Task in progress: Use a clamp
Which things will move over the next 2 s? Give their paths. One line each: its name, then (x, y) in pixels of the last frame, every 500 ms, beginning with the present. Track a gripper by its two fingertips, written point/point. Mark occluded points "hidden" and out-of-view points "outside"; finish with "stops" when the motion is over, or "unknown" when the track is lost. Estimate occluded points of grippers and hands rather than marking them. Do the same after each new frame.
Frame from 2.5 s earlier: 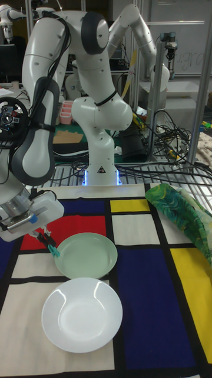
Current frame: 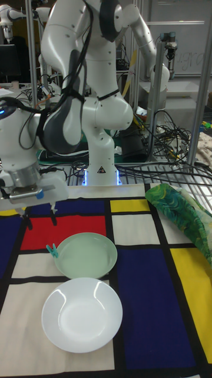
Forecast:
robot gripper: (31, 229)/(55, 225) (43, 219)/(60, 217) (61, 217)/(77, 217) (72, 218)/(86, 218) (81, 219)/(94, 218)

